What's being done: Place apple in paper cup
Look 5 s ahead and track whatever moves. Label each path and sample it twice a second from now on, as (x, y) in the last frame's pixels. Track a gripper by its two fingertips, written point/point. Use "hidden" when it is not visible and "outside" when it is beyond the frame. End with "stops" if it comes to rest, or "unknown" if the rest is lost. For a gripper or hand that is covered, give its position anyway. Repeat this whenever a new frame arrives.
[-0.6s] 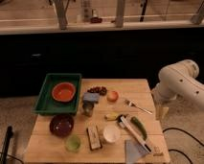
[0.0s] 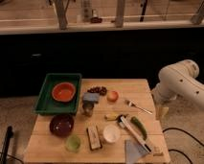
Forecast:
robot's right gripper: (159, 119)/(153, 96) (159, 119)/(153, 96) (159, 119)/(153, 96) (151, 116)/(144, 94) (146, 113)/(138, 92) (141, 111)/(132, 90) (138, 109)/(128, 90) (135, 108)/(125, 90) (133, 107)/(122, 90) (132, 106)/(120, 89) (131, 105)/(118, 89)

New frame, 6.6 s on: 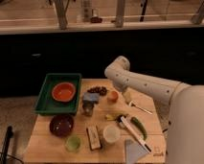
red-yellow apple: (113, 96) (113, 96) (113, 96) (113, 96) (113, 96) (114, 96) (116, 96) (117, 98) (118, 101) (119, 104) (120, 107)
robot's right gripper: (129, 102)/(116, 89) (129, 101)/(115, 89) (126, 102)/(112, 90) (124, 103)/(110, 91) (122, 102)/(110, 92) (119, 100)/(113, 96) (116, 95)/(115, 94) (117, 91)/(116, 90) (118, 91)/(117, 90) (117, 95)/(116, 94) (116, 99)/(115, 98)

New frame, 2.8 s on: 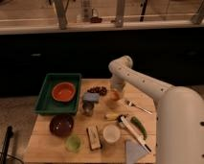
red-yellow apple: (115, 94) (116, 97) (118, 100) (119, 103) (120, 106) (121, 109) (122, 111) (123, 114) (124, 117) (125, 120) (127, 123)
robot's right gripper: (116, 96)/(115, 95) (117, 92)/(116, 91) (117, 90)/(116, 89) (117, 94)/(116, 93) (117, 98)/(116, 97) (116, 101)/(115, 101) (116, 104)/(115, 103) (118, 109)/(117, 108) (121, 112)/(120, 111) (124, 116)/(123, 115) (126, 121)/(125, 120)

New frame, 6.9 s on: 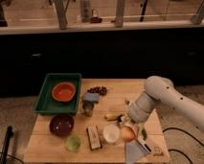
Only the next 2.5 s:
red-yellow apple: (127, 134) (124, 131) (121, 128) (119, 126) (117, 125) (116, 125)
robot's right gripper: (126, 131)/(125, 130) (124, 129)/(123, 128) (120, 125)/(119, 124) (117, 123)/(116, 122) (118, 126)/(111, 120) (125, 130)/(105, 115)

